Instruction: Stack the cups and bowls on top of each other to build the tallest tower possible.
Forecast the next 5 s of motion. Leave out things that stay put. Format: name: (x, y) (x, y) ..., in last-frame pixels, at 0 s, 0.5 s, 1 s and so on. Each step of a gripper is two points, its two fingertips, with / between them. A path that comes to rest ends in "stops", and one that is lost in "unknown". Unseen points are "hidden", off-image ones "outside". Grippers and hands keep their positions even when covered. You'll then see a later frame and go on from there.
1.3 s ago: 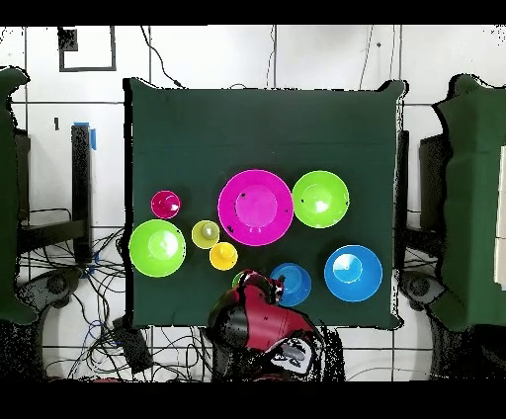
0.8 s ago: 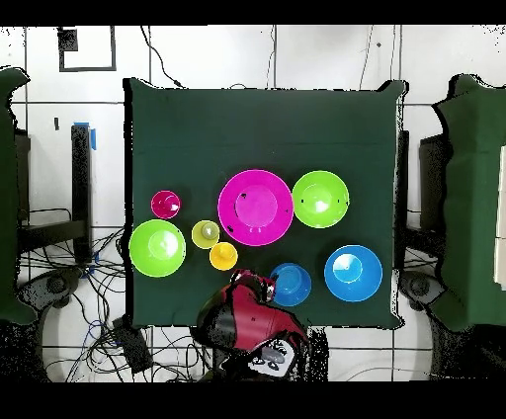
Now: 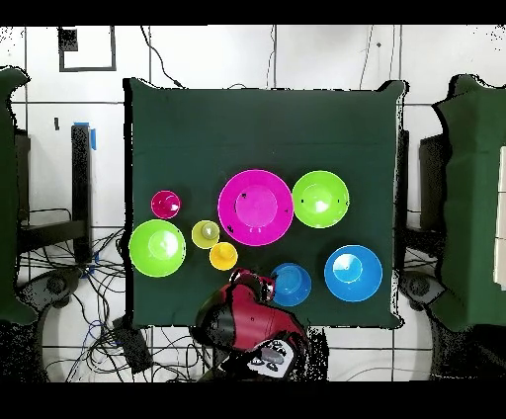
gripper: (259, 267)/(273, 272) (259, 267)/(273, 272) (250, 267)/(263, 272) (243, 265)/(257, 270) (257, 253)/(271, 259) (264, 254)/(277, 260) (258, 254)/(271, 260) (256, 249)/(270, 255) (262, 250)/(276, 256) (265, 251)/(278, 257) (258, 242)/(271, 247)

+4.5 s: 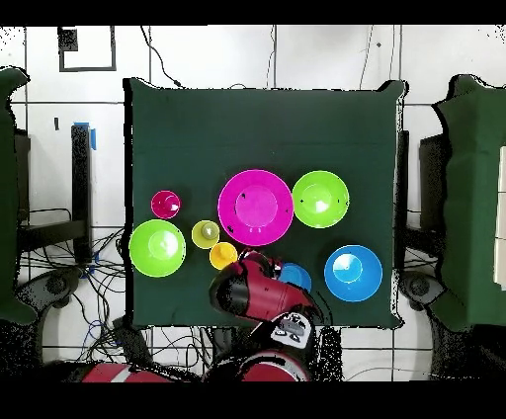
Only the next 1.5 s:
gripper: (265, 251)/(278, 257) (258, 242)/(271, 247) (256, 241)/(269, 245) (249, 242)/(263, 246)

